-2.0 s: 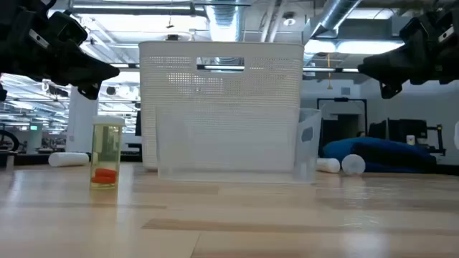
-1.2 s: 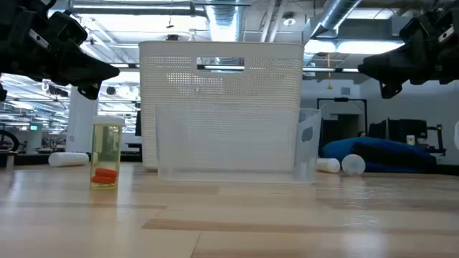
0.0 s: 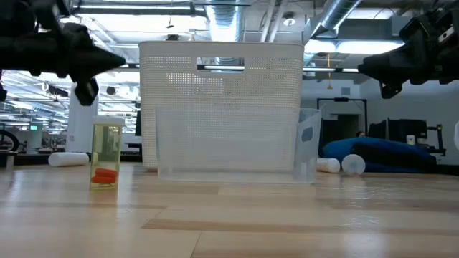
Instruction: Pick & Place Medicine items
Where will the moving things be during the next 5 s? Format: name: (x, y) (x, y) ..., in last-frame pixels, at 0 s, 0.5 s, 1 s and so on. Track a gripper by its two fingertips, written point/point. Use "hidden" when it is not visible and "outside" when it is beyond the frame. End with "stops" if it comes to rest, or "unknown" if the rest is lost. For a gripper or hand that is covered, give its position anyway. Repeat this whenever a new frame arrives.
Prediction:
robot's left gripper: (124, 61)/(124, 61) (124, 24)/(124, 24) (120, 16)/(118, 9) (95, 21)/(91, 2) outside outside outside outside outside outside outside
robot's right gripper: (362, 64)/(358, 69) (362, 64)/(358, 69) (361, 65)/(356, 69) (373, 2)/(369, 11) outside outside outside outside outside outside outside

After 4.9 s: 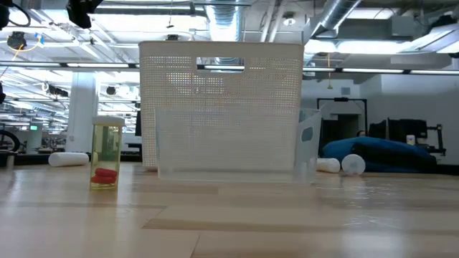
patterned grey cloth: hidden (231, 16) (223, 62) (220, 79) hidden hidden hidden hidden hidden hidden hidden
robot's right gripper: outside outside (220, 50)/(220, 50) (220, 71)/(220, 71) (216, 64)/(222, 73) (212, 49)/(220, 62) outside outside/(336, 1) (377, 44)/(390, 50) (369, 90)/(388, 99) (337, 130)/(355, 138)

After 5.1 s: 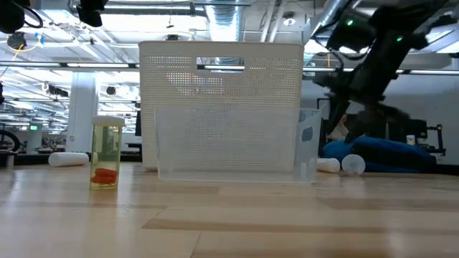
white plastic bottle: (326, 165) (328, 165) (329, 165) (332, 148) (359, 96) (366, 57) (313, 65) (268, 96) (240, 133) (218, 162) (218, 162)
robot's right gripper: (328, 132)/(345, 140) (322, 154)/(338, 161) (325, 166)/(338, 170) (330, 157)/(333, 158) (363, 91)/(366, 94) (383, 34)/(387, 39) (305, 55)/(309, 60) (273, 80)/(277, 85) (275, 81)/(292, 98) (275, 57)/(296, 80) (313, 37)/(332, 59)

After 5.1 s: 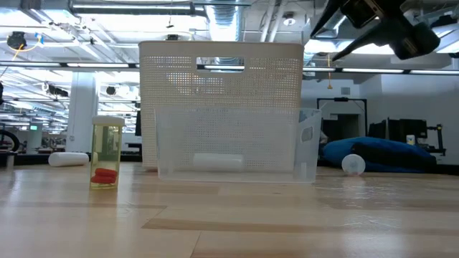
robot's left gripper: outside outside outside outside (110, 68)/(128, 68) (66, 127)/(88, 130) (62, 147)/(85, 149) (61, 161)/(83, 161) (79, 162)/(87, 162) (123, 107)/(128, 103) outside
robot's right gripper: (314, 36)/(333, 58) (314, 39)/(332, 60) (320, 32)/(337, 53) (324, 31)/(341, 52) (327, 36)/(344, 56) (332, 37)/(350, 56) (340, 39)/(357, 56) stops

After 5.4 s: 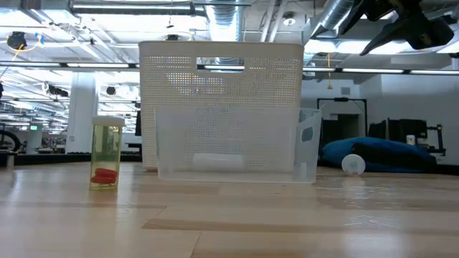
white plastic bottle: hidden hidden hidden (170, 70) (195, 110) (221, 149) (231, 165) stops
white plastic bottle: hidden hidden hidden hidden hidden hidden hidden hidden hidden (38, 57) (164, 29)
robot's left gripper: outside outside (111, 15)/outside (186, 72)/(188, 66) (199, 77)/(204, 59) (164, 45)/(158, 8) outside outside outside (56, 32)/(42, 24) (198, 16)/(198, 10)
robot's right gripper: (344, 34)/(361, 53) (355, 26)/(374, 47) (364, 25)/(383, 45) (368, 27)/(386, 46) (370, 26)/(388, 45) (368, 22)/(386, 42) (362, 21)/(378, 41) (356, 25)/(373, 43) stops

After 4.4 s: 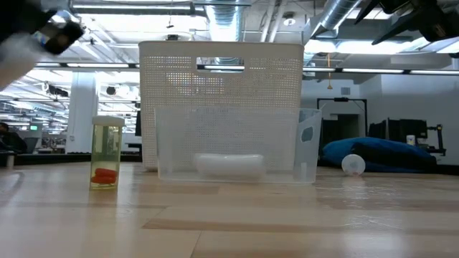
white plastic bottle: (13, 63) (138, 35) (200, 59) (219, 119) (234, 167) stops
robot's left gripper: (16, 68)/outside (184, 11)/(184, 6) (215, 26)/(215, 19) (220, 41)/(220, 27) (203, 20)/(201, 2) (137, 3)/outside (116, 4)/outside outside (108, 3)/outside outside outside
robot's right gripper: (357, 24)/(373, 43) (356, 24)/(372, 43) (364, 21)/(379, 41) (372, 15)/(388, 37) (374, 33)/(394, 50) (368, 73)/(397, 84) (341, 121)/(373, 126) (337, 138)/(369, 141) (367, 115)/(402, 118) (350, 149)/(383, 160) (341, 150)/(373, 161)

